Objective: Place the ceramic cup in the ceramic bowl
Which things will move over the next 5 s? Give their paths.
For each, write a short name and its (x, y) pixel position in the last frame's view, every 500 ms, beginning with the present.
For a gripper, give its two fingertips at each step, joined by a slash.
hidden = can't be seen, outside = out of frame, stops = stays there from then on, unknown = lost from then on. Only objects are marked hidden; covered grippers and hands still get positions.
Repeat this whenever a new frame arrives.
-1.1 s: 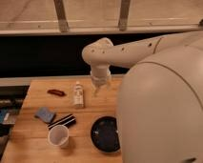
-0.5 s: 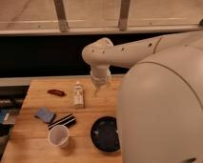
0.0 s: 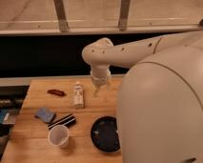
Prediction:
robot's right gripper: (95, 97)/(108, 89) (95, 96)/(108, 89) (95, 96)/(108, 89) (94, 96)/(107, 89) (78, 100)/(90, 92) (72, 104)/(84, 95) (68, 113)/(81, 105) (62, 129)/(74, 120) (57, 136)/(69, 126) (59, 139)/(67, 134) (63, 136)/(64, 135)

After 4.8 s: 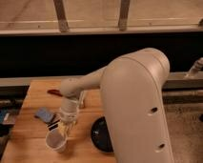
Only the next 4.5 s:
translucent white cup: (57, 140) (60, 134) (81, 115) (102, 116) (123, 117) (117, 125) (105, 123) (104, 124) (108, 125) (112, 125)
robot's right gripper: (63, 137)/(65, 136) (66, 130)/(68, 130) (86, 113)/(87, 113) (112, 111)/(113, 111) (131, 116)/(132, 116) (124, 124)/(125, 124) (113, 122)/(114, 122) (107, 124)/(117, 123) (105, 124)/(125, 123) (103, 121)/(123, 118)

